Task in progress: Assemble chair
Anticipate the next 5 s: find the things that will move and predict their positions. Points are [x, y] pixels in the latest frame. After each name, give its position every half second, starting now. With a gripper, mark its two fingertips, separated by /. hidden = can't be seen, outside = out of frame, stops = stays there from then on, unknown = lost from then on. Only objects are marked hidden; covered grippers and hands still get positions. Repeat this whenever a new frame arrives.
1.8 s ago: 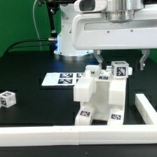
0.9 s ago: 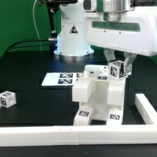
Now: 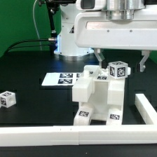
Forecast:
gripper: [107, 68]/[137, 71] [106, 71]/[135, 69] [110, 71]/[128, 70] [113, 70]/[126, 71] [118, 70]/[127, 73] [119, 70]/[126, 73] [103, 71]/[131, 74] [107, 72]/[137, 72] [115, 72]/[129, 73] [117, 71]/[126, 74] [120, 71]/[124, 75]

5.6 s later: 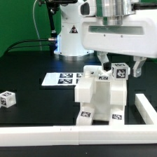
white cube nut with tags: [120, 71] [120, 71] [120, 72] [120, 72] [123, 72] [123, 72] [123, 72] [123, 72] [122, 72] [119, 72] [118, 72]
gripper: [110, 71]/[133, 75] [107, 72]/[137, 73] [111, 73]/[130, 73] [115, 72]/[127, 74] [120, 71]/[125, 75] [120, 71]/[125, 76] [117, 69]/[143, 72] [113, 71]/[143, 71] [108, 73]/[132, 72] [114, 73]/[127, 74] [117, 73]/[126, 75]

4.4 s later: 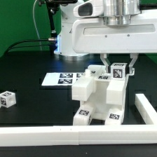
white chair assembly: [101, 94] [101, 94] [101, 94] [102, 93] [103, 93] [103, 93] [103, 93] [103, 93] [106, 92] stops
white cube nut with tags: [119, 72] [118, 72] [119, 72] [119, 72] [120, 72] [120, 72] [120, 72] [118, 72] [115, 73] [115, 74] [115, 74]
gripper: [114, 73]/[127, 73] [116, 73]/[126, 75] [121, 74]/[124, 76] [122, 75]/[122, 78] [117, 72]/[125, 79] [114, 71]/[133, 76] [107, 74]/[135, 75] [114, 74]/[125, 75] [111, 74]/[119, 76] [108, 74]/[122, 77] [83, 60]/[103, 61]

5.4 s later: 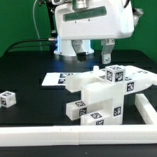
white cube nut with tags: [8, 99] [8, 99] [8, 99] [8, 99] [8, 99] [8, 99] [8, 99] [12, 96] [27, 88] [39, 87] [39, 88]
gripper: [83, 61]/[104, 63] [52, 65]/[73, 66] [44, 67]/[67, 67] [16, 76]/[35, 78] [7, 83]/[24, 87] [2, 87]/[18, 92] [1, 93]/[15, 99] [10, 93]/[17, 95] [23, 85]/[33, 85] [32, 86]/[42, 84] [31, 87]/[39, 84]

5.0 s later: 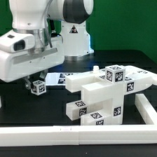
white cube nut with tags: [39, 88] [33, 86] [29, 86] [27, 87] [27, 87] [27, 87] [27, 87] [27, 87] [27, 87] [27, 87] [31, 81]
gripper: [31, 87]/[39, 84] [27, 87]/[31, 82] [21, 88]/[23, 83] [18, 89]/[33, 79] [19, 88]/[39, 81] [13, 86]/[35, 86] [17, 82]/[39, 81] [19, 86]/[41, 84] [17, 88]/[39, 85] [19, 87]/[37, 86] [25, 84]/[34, 83]

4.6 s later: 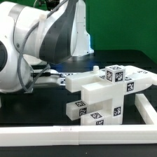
white cube nut with tags: [27, 87] [32, 79] [43, 62] [53, 45] [55, 43] [61, 39] [89, 28] [115, 21] [113, 26] [116, 30] [114, 32]
gripper: [21, 86]/[35, 86] [27, 78]/[36, 77] [28, 59]/[39, 57] [44, 49]/[56, 48] [41, 39]/[53, 38] [59, 36]/[72, 35] [72, 27]/[85, 27] [106, 23]/[118, 21] [109, 24]/[122, 22] [108, 30]/[121, 28] [108, 31]/[121, 30]

